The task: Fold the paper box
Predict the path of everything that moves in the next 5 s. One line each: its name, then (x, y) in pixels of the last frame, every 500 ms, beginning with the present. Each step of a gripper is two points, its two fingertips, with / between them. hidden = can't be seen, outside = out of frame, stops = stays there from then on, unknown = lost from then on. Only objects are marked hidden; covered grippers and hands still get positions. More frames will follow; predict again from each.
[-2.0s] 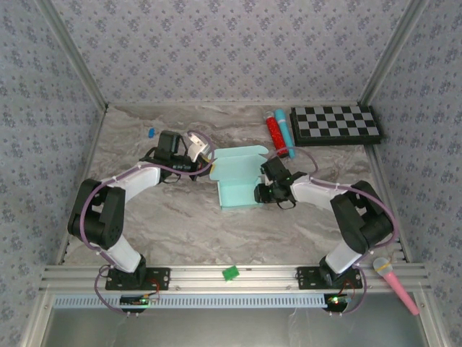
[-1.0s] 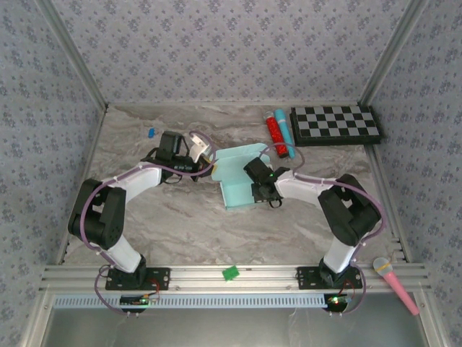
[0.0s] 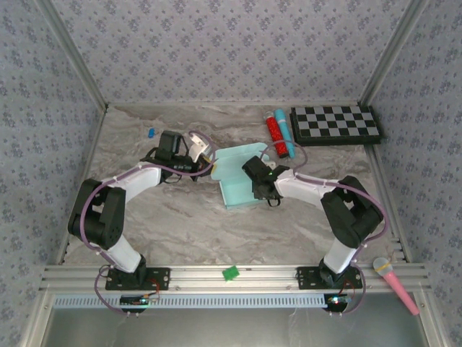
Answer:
small blue keychain: (151, 132) (151, 132) (151, 132) (151, 132) (151, 132) (151, 132) (151, 132) (151, 133) (156, 140) (160, 150) (160, 150)
robot's left gripper: (215, 166)/(215, 166) (211, 161)/(217, 169) (206, 150)/(214, 161) (167, 132)/(183, 135) (138, 130)/(151, 126) (138, 127)/(147, 123) (146, 132)/(154, 129) (148, 133)/(154, 130) (154, 139)/(158, 138) (152, 145)/(160, 143) (155, 152)/(165, 150)
robot's right gripper: (262, 191)/(272, 191) (259, 189)/(272, 189) (267, 184)/(281, 185) (290, 179)/(304, 183) (292, 181)/(305, 185) (291, 183)/(304, 187) (289, 183)/(303, 187) (289, 184)/(303, 188) (289, 187)/(302, 191) stops

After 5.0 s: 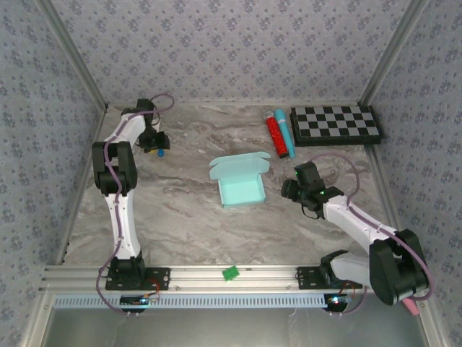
small blue keychain: (160, 150) (160, 151) (159, 152) (159, 152) (158, 152) (158, 153) hidden hidden hidden hidden (239, 197)
robot's left gripper: (155, 152)/(165, 150) (156, 153)/(165, 152) (156, 153)/(163, 153) (156, 154)/(161, 153) (156, 151)/(161, 151) (159, 152)/(164, 151) (170, 169)/(176, 169) (181, 187)/(188, 188) (210, 190)/(217, 192) (231, 187)/(237, 190) (233, 189)/(241, 193)

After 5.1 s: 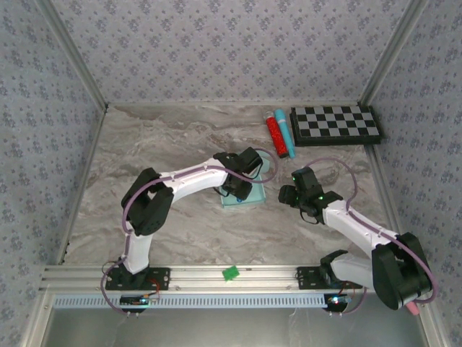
mint green paper box: (240, 179) (240, 179) (240, 179) (240, 179) (240, 179) (240, 179) (239, 173) (235, 164) stops
small blue keychain: (239, 197) (240, 195) (240, 194) (240, 194) (240, 194) (240, 194) (237, 192) (234, 183) stops
robot's left gripper: (234, 188)/(242, 193) (232, 182)/(240, 187) (204, 165)/(214, 168) (198, 176)/(210, 179) (204, 167)/(214, 172) (209, 169)/(215, 173) (214, 165)/(215, 165) (211, 154)/(211, 154) (211, 152)/(211, 152) (211, 154)/(212, 155) (207, 156)/(212, 158)
robot's right gripper: (284, 194)/(298, 198) (283, 193)/(297, 196) (274, 178)/(287, 179) (269, 168)/(281, 166) (262, 166)/(273, 161) (262, 164)/(267, 161) (261, 162)/(262, 162) (258, 155)/(259, 154) (257, 153)/(258, 153) stops

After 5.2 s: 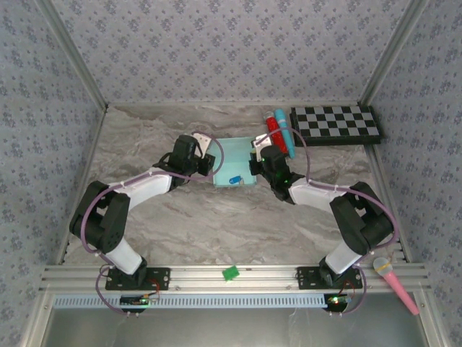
mint green paper box: (235, 162) (234, 162) (234, 162) (234, 162) (234, 163) (234, 164) (233, 166) (232, 170) stops
robot's left gripper: (206, 156)/(211, 158) (207, 154)/(211, 156) (211, 155)/(213, 156) (212, 154)/(213, 154) (213, 155)/(215, 156) (213, 157)/(214, 157) (213, 158)/(214, 158) (212, 164)/(213, 164) (211, 171)/(213, 172) (211, 172)/(217, 174) (207, 172)/(217, 176)
robot's right gripper: (255, 152)/(256, 152) (255, 153)/(256, 153) (256, 154)/(257, 154) (255, 154)/(256, 154) (255, 156)/(256, 156) (254, 158)/(255, 158) (252, 160)/(254, 160) (249, 163)/(252, 163) (248, 170)/(252, 170) (248, 175)/(254, 174) (246, 177)/(258, 176)

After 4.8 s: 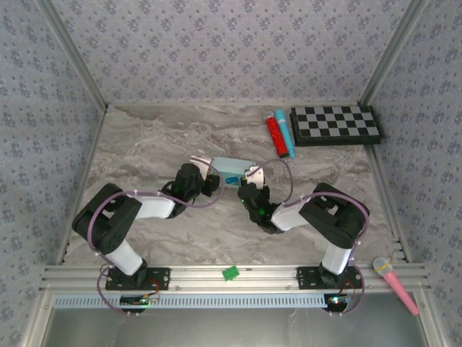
mint green paper box: (233, 173) (232, 173) (232, 173) (232, 173) (232, 173) (232, 173) (232, 173) (232, 176) (229, 176) (226, 177) (223, 181)
robot's left gripper: (208, 173)/(217, 175) (202, 177)/(212, 181) (173, 176)/(187, 177) (171, 153)/(185, 151) (197, 150)/(208, 148) (207, 158)/(215, 156) (210, 164)/(217, 163) (210, 174)/(216, 172) (208, 178)/(212, 177) (202, 186)/(207, 184) (203, 193)/(213, 190)
robot's right gripper: (248, 176)/(256, 175) (252, 182)/(266, 182) (275, 186)/(290, 187) (279, 166)/(293, 169) (258, 162)/(269, 164) (251, 166)/(261, 168) (250, 169)/(260, 172) (248, 172)/(257, 174) (243, 167)/(249, 168) (233, 165)/(238, 165) (230, 165)/(237, 164)

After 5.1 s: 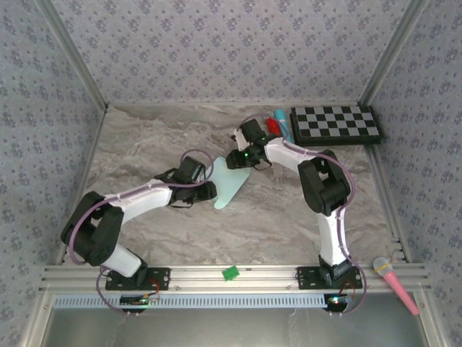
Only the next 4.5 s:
mint green paper box: (223, 182) (223, 182) (223, 183) (224, 185) (231, 185) (231, 184) (230, 181) (232, 176) (230, 173) (228, 171)
robot's left gripper: (200, 195)/(212, 192) (189, 170)/(206, 169) (203, 172)/(217, 172) (204, 184)/(216, 183) (206, 187)/(219, 185) (206, 186)/(216, 185) (212, 181)/(220, 180) (215, 177)/(223, 176) (214, 175)/(222, 173) (203, 174)/(213, 172)
robot's right gripper: (230, 165)/(238, 164) (246, 159)/(255, 159) (258, 180)/(268, 181) (246, 183)/(256, 185) (241, 186)/(250, 188) (236, 183)/(244, 186) (235, 180)/(242, 182) (235, 177)/(243, 178) (225, 169)/(233, 169) (220, 162)/(229, 162)

